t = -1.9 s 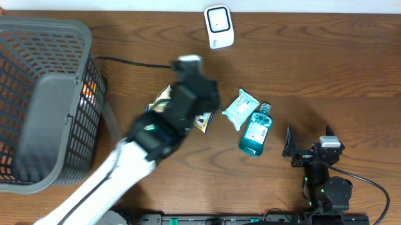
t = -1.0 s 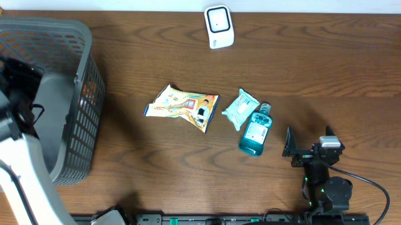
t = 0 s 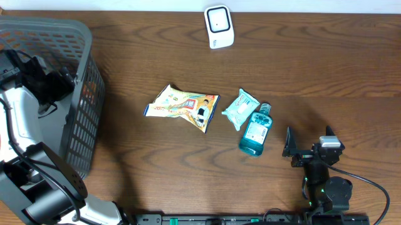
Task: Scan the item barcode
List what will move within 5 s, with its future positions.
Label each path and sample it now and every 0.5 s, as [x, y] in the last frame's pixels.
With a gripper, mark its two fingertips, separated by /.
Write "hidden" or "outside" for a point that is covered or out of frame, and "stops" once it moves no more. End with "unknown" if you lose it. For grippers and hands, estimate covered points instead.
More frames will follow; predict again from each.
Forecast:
small orange tissue pack: [88, 94] [88, 94] hidden [16, 59] [16, 58] hidden [229, 130] [231, 135] [230, 136] stops
robot's left gripper: [53, 96]/[77, 80] [59, 94]/[86, 88] [81, 93]/[84, 92] [29, 76]/[33, 74] [70, 65]/[73, 62] [189, 99]/[193, 98] [218, 133]/[222, 132] [225, 138]/[241, 129] [231, 130]/[232, 130] [227, 129]/[228, 129] [225, 133]/[226, 132]

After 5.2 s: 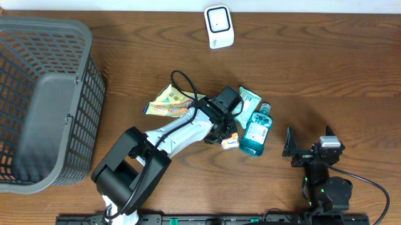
robot's left gripper: [227, 134]/[228, 133] [206, 83]/[234, 81] [93, 37]/[144, 29] [49, 50]/[104, 37] [10, 91]/[76, 86] outside/[66, 163] [29, 183]/[95, 192] [37, 206]/[100, 220] outside outside/[56, 205] [25, 156]/[73, 156]
robot's right gripper: [290, 128]/[325, 127] [290, 128]/[325, 127] [290, 128]/[325, 127] [290, 128]/[325, 127] [290, 128]/[325, 127] [290, 128]/[325, 127] [291, 127]/[325, 127] [291, 127]/[324, 128] [293, 126]/[327, 128] [289, 127]/[322, 127] [269, 137]/[284, 131]

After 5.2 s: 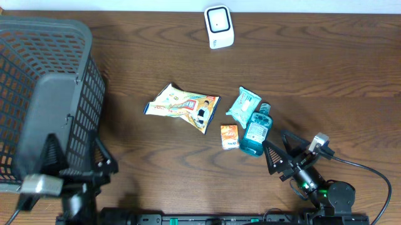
small orange tissue pack: [230, 137] [230, 137] [230, 137] [230, 137] [230, 137] [230, 137] [229, 137] [231, 136] [228, 136] [224, 137] [221, 138]
robot's left gripper: [56, 133]/[95, 130] [94, 125]/[126, 121] [101, 127]/[131, 122] [106, 130]/[134, 125] [111, 129]/[142, 127] [113, 127]/[145, 129] stops
robot's right gripper: [264, 142]/[280, 131] [267, 134]/[284, 122] [244, 108]/[268, 105] [231, 116]/[258, 111] [220, 126]/[246, 117] [221, 134]/[243, 127] [222, 137]/[236, 135] [228, 130]/[239, 130] [235, 130]/[240, 130] [229, 132]/[229, 132] [221, 132]/[235, 133]

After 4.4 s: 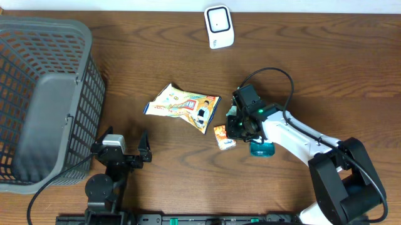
small orange tissue pack: [224, 137] [222, 138] [219, 139] [216, 141] [217, 146] [219, 150] [224, 148] [229, 127] [233, 107] [235, 61] [235, 19]
robot's right gripper: [228, 132]/[231, 133] [223, 133]/[231, 133] [221, 132]/[233, 133] [216, 136]/[216, 136] [214, 140]/[214, 140] [219, 146]/[219, 146] [223, 146]/[223, 146] [223, 146]/[223, 146] [231, 111]/[231, 111] [254, 50]/[254, 50] [236, 14]/[236, 14]

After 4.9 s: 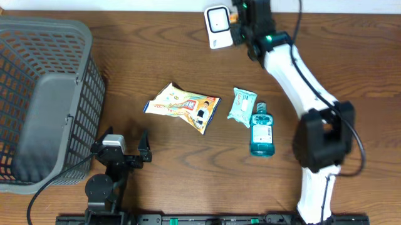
small orange tissue pack: [235, 19] hidden hidden hidden [390, 92] stops
light teal wipes packet: [242, 107] [242, 107] [242, 107] [242, 107] [242, 107] [242, 107] [242, 107] [242, 107] [235, 108] [219, 102] [207, 87]
robot's right gripper: [240, 20]/[240, 20] [225, 17]/[225, 17] [254, 25]/[254, 25] [368, 50]/[368, 50] [388, 68]/outside [333, 17]/[359, 31] [226, 80]/[252, 79] [233, 103]/[248, 103] [241, 108]/[241, 108] [216, 99]/[216, 99] [201, 86]/[201, 86]

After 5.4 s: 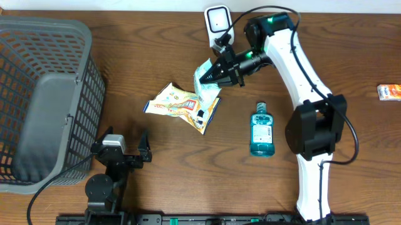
light teal wipes packet: [207, 84] [217, 99] [228, 98] [233, 45] hidden hidden hidden [240, 15] hidden hidden [380, 101]
robot's right gripper: [202, 83]/[202, 83] [214, 106]/[214, 106] [224, 100]/[224, 100] [230, 43]/[230, 43] [225, 2]/[225, 2] [219, 4]/[219, 4] [216, 11]/[216, 11] [239, 22]/[239, 21] [335, 38]/[335, 38] [376, 78]/[377, 78] [375, 77]/[398, 98]

